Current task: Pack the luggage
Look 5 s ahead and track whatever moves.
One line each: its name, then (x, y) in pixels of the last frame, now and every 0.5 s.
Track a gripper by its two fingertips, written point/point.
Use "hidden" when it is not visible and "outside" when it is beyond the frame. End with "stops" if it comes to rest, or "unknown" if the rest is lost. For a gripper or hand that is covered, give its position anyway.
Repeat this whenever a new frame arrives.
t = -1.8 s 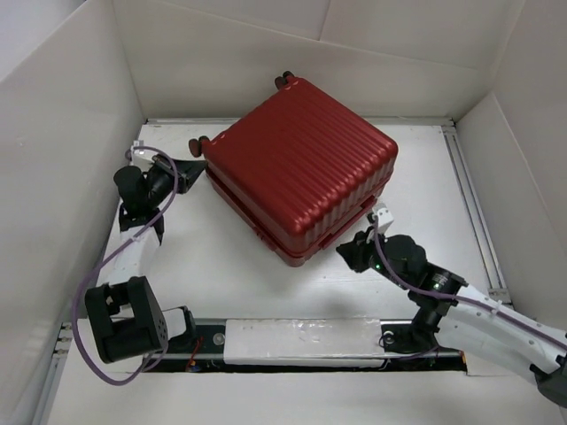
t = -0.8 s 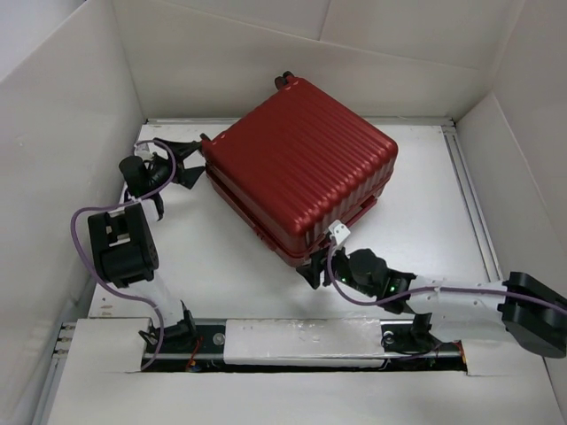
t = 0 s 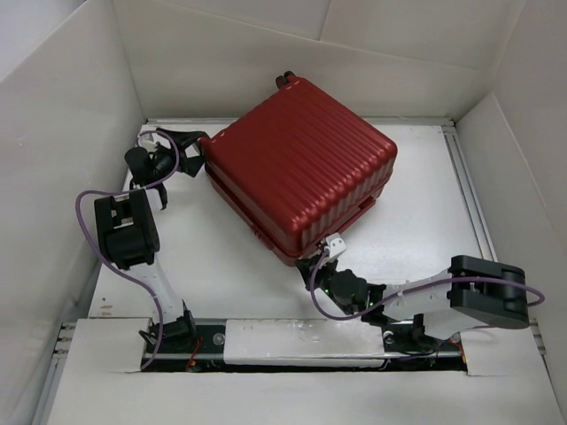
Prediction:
red hard-shell suitcase: (298, 168) (299, 169) (299, 169) (291, 177) (283, 185) (276, 193) (283, 194) (291, 193) (294, 191) stops
robot's left gripper: (206, 154)/(201, 132) (214, 152)/(209, 129) (212, 140)/(206, 128) (196, 149)/(190, 138) (190, 184)/(187, 172) (179, 202)/(177, 190) (196, 208)/(195, 197) (201, 209)/(201, 198) (205, 204)/(205, 193) stops
robot's right gripper: (296, 259)/(296, 259) (300, 261)/(300, 261) (301, 263)/(301, 263) (311, 272)/(311, 272) (336, 270)/(336, 270) (322, 290)/(322, 290) (322, 235)/(322, 235) (348, 274)/(352, 269) (333, 281)/(347, 275) (345, 271)/(362, 270) (345, 272)/(352, 270)

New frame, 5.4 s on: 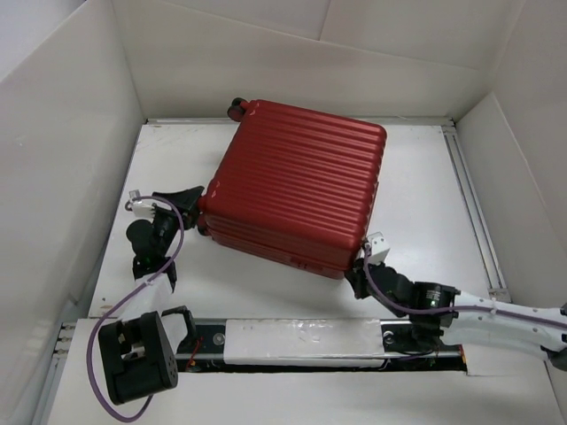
red hard-shell suitcase: (293, 188) (307, 186) (320, 185) (326, 184) (327, 184) (334, 188) (341, 191) (341, 191) (341, 191) (339, 178) (300, 152)
robot's left gripper: (202, 199)/(202, 188) (186, 202)/(184, 191) (225, 205)/(225, 196) (240, 212)/(240, 204) (241, 215)/(240, 206) (253, 231)/(255, 223) (239, 188)/(255, 171) (254, 151)/(259, 129) (272, 125)/(267, 105) (263, 121)/(257, 107) (219, 174)/(216, 161)
robot's right gripper: (343, 275)/(343, 275) (340, 268)/(340, 268) (315, 268)/(315, 268) (279, 265)/(279, 265) (245, 255)/(245, 255) (258, 272)/(274, 259) (345, 272)/(346, 272) (332, 281)/(350, 276) (326, 289)/(345, 281) (346, 260)/(352, 259) (358, 191)/(366, 190)

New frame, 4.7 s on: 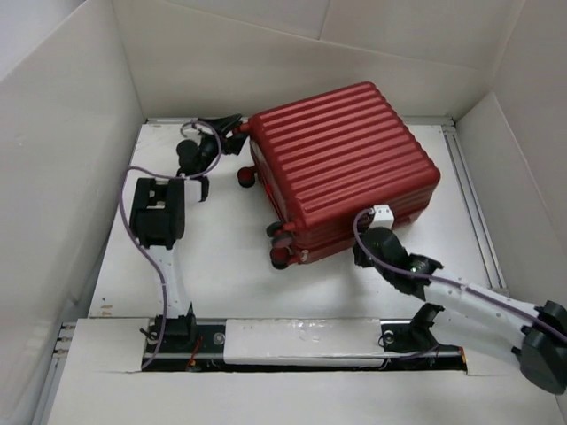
red hard-shell suitcase: (338, 173) (287, 145) (281, 146) (281, 146) (283, 146) (284, 146) (290, 146) stops
robot's left gripper: (247, 130)/(241, 115) (217, 185)/(217, 172) (210, 193)/(213, 180) (213, 191)/(217, 178) (215, 189)/(218, 176) (216, 190)/(219, 177) (227, 191)/(231, 179) stops
robot's right gripper: (352, 249)/(358, 249) (355, 194)/(366, 193) (361, 214)/(368, 211) (354, 202)/(367, 194) (347, 196)/(355, 187) (354, 197)/(355, 195) (337, 211)/(337, 211) (364, 212)/(374, 211) (358, 202)/(367, 196) (359, 196)/(360, 195) (362, 202)/(362, 202)

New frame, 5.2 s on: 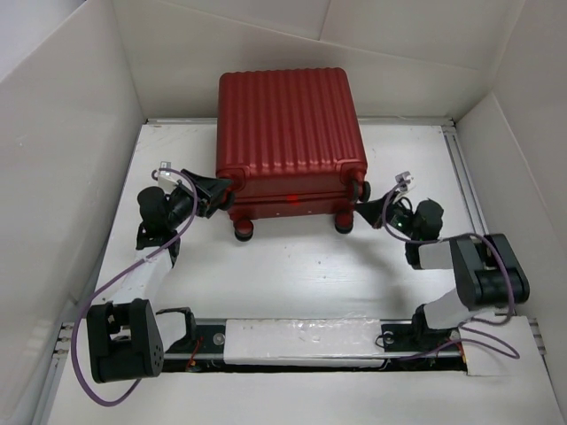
red hard-shell suitcase: (290, 147) (292, 147) (292, 147) (292, 147) (293, 147) (298, 148) (304, 151) (306, 155) (306, 158) stops
robot's left gripper: (227, 192)/(230, 180) (231, 193)/(234, 181) (230, 192)/(233, 180) (230, 192)/(233, 180) (230, 193)/(234, 181) (237, 194)/(241, 182) (269, 208)/(274, 198) (278, 213)/(283, 203) (252, 205)/(269, 195) (231, 232)/(243, 229) (244, 244)/(260, 241)
robot's right gripper: (353, 205)/(353, 205) (330, 221)/(330, 221) (357, 209)/(370, 206) (356, 197)/(361, 195) (355, 199)/(355, 199) (315, 211)/(315, 211) (251, 228)/(251, 228) (244, 229)/(244, 229) (258, 272)/(274, 264) (270, 259)/(298, 249) (263, 223)/(295, 212)

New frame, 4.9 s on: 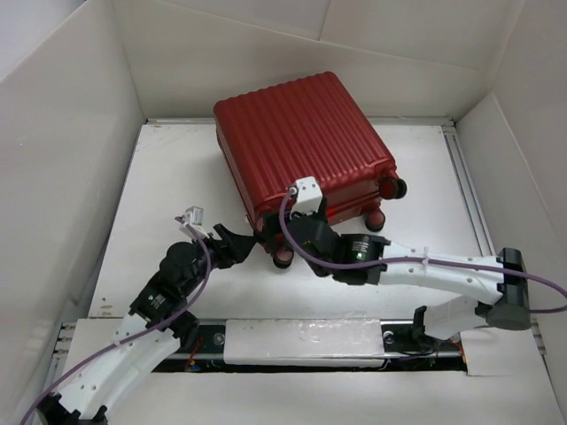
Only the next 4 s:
robot's left gripper: (239, 241)/(255, 237) (249, 243)/(264, 240) (255, 241)/(262, 240) (254, 239)/(263, 239) (257, 231)/(261, 231) (250, 227)/(252, 226) (241, 217)/(243, 217) (214, 212)/(232, 198) (202, 221)/(222, 207)
robot's right gripper: (266, 225)/(299, 215) (264, 227)/(291, 214) (263, 229)/(283, 218) (261, 234)/(281, 222) (259, 232)/(278, 221) (258, 229)/(277, 218) (270, 238)/(286, 226) (280, 234)/(280, 234) (301, 253)/(326, 232)

